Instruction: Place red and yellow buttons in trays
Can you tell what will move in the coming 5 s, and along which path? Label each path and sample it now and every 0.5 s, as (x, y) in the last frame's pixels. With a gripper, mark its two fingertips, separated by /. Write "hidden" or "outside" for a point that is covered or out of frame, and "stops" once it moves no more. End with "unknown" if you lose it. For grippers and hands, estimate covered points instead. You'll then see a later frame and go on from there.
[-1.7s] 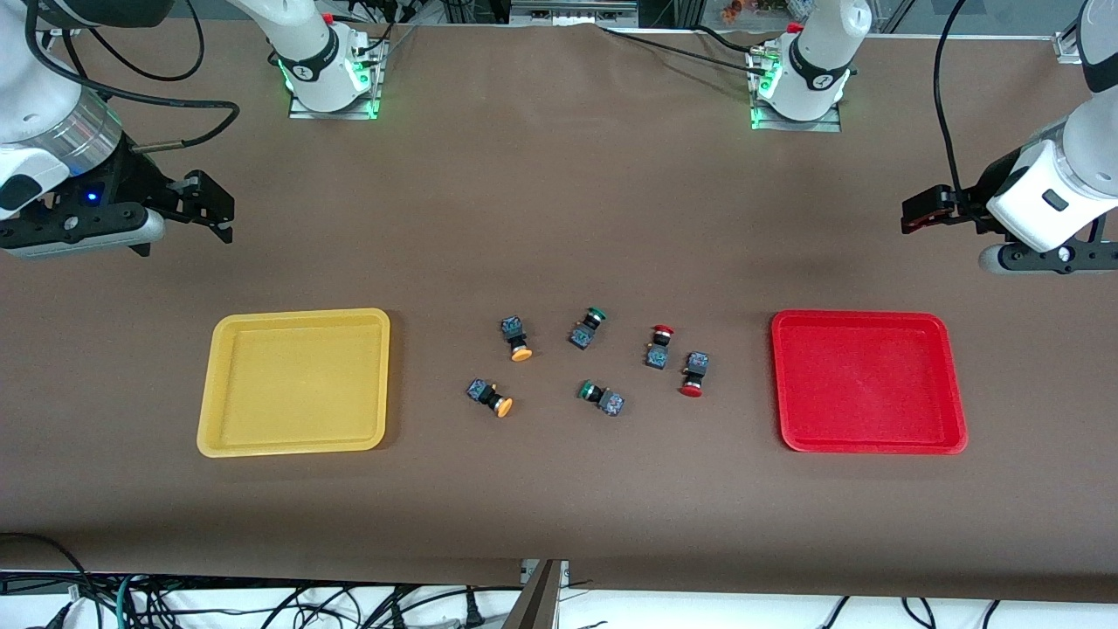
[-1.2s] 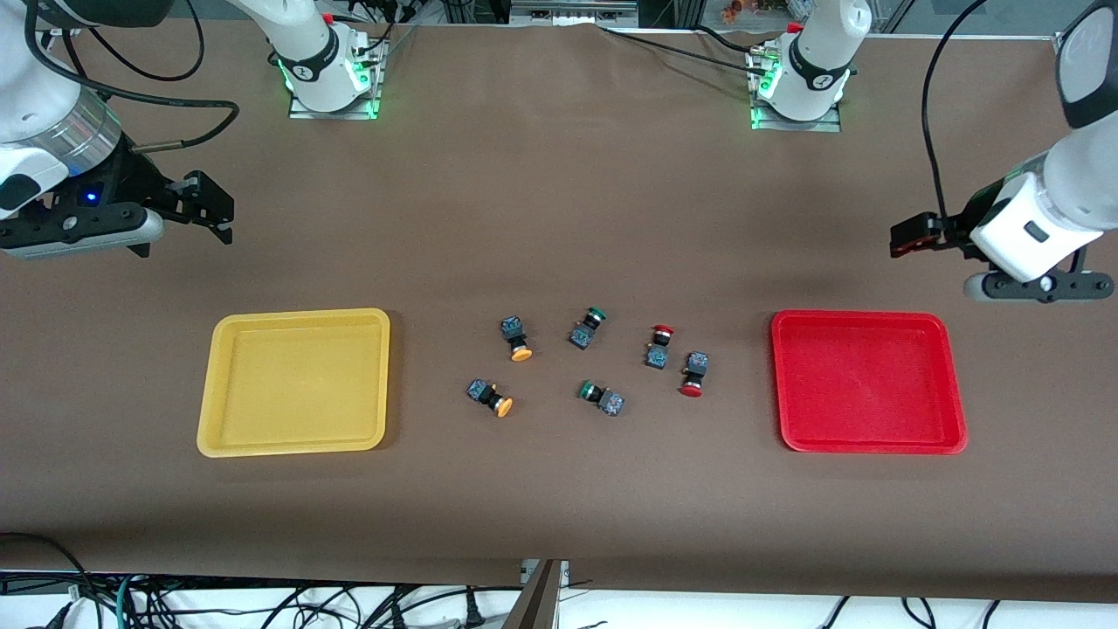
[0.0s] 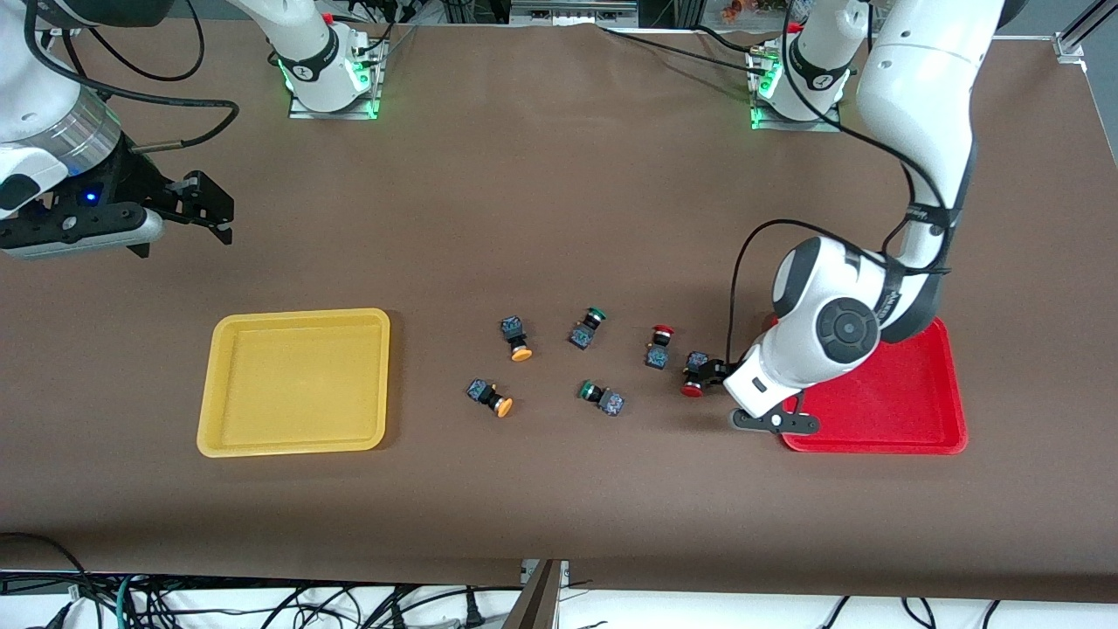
red push button: (695, 372) hidden hidden hidden hidden (846, 369) (899, 355) (905, 356) stops
robot's left gripper: (709, 381)/(759, 386) (682, 382)/(728, 388) (677, 380)/(723, 387) (684, 382)/(708, 385) (733, 390)/(750, 392) (861, 388)/(879, 391) (888, 366)/(904, 369) (894, 364)/(909, 366) (872, 375)/(908, 382) (775, 379)/(821, 393) (666, 351)/(710, 366)
robot's right gripper: (149, 252)/(225, 240) (149, 252)/(225, 240) (150, 252)/(225, 240) (162, 253)/(238, 240) (170, 254)/(245, 240) (263, 315)/(326, 297) (317, 347)/(372, 329) (423, 390)/(467, 363) (471, 410)/(510, 383) (473, 408)/(511, 382) (478, 406)/(496, 394)

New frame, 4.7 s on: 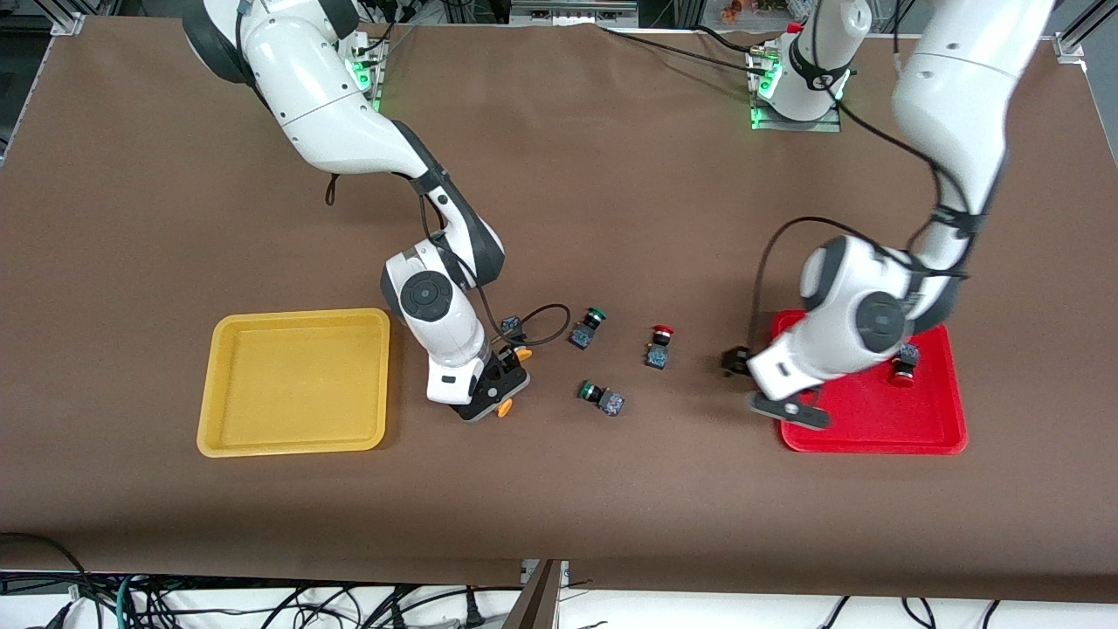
red push button: (659, 346) (659, 346) hidden hidden hidden (843, 365) (826, 365) stops
yellow push button: (489, 397) (480, 405) hidden (293, 393) hidden (293, 393) (293, 393) (293, 393) (293, 393) hidden hidden
yellow push button: (515, 339) (515, 339) (515, 339) (515, 339) (515, 339) (515, 339) (515, 339) hidden (415, 363) (342, 372) (344, 374)
robot's left gripper: (724, 371)/(770, 385) (657, 348)/(700, 363) (634, 344)/(675, 359) (659, 371)/(678, 376) (764, 387)/(785, 391) (835, 375)/(855, 381) (818, 372)/(837, 378) (813, 377)/(852, 390) (875, 334)/(938, 353) (913, 249)/(984, 255) (920, 230)/(990, 228)
robot's right gripper: (476, 407)/(508, 385) (467, 413)/(485, 400) (355, 419)/(376, 405) (287, 401)/(307, 389) (289, 405)/(334, 383) (424, 364)/(470, 348) (484, 342)/(528, 334) (491, 343)/(525, 336) (401, 367)/(421, 361) (318, 378)/(338, 371) (315, 387)/(349, 374)

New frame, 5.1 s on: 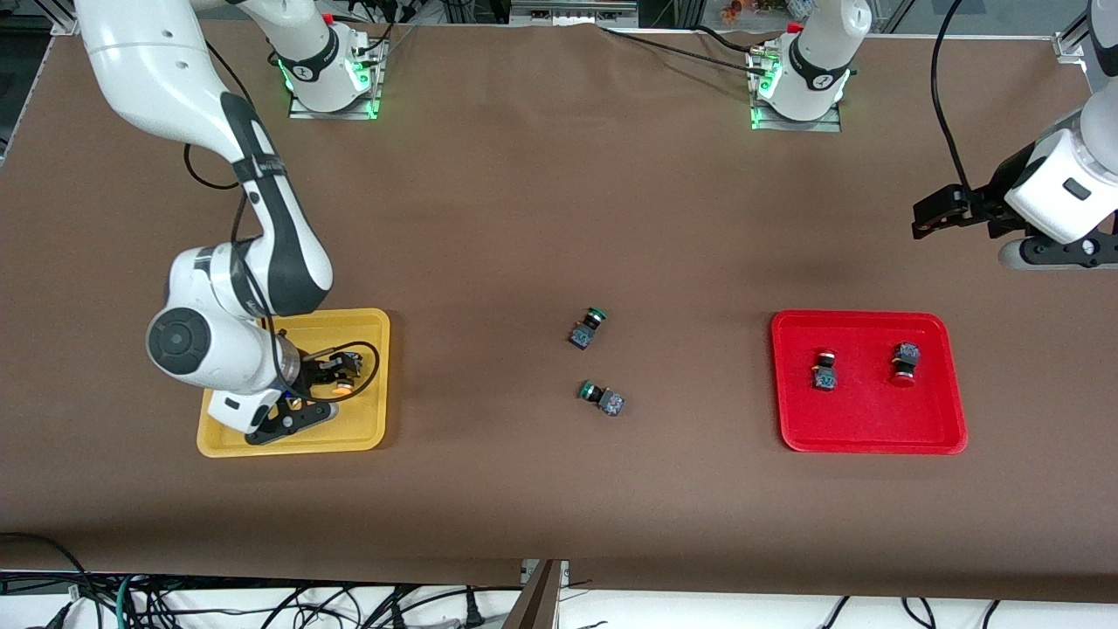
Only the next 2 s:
robot's left gripper: (917, 231)/(986, 230) (913, 245)/(983, 245) (916, 254)/(985, 252) stops
robot's right gripper: (310, 392)/(348, 378) (230, 334)/(281, 318) (140, 260)/(199, 248) (141, 254)/(208, 242) (146, 258)/(214, 244)

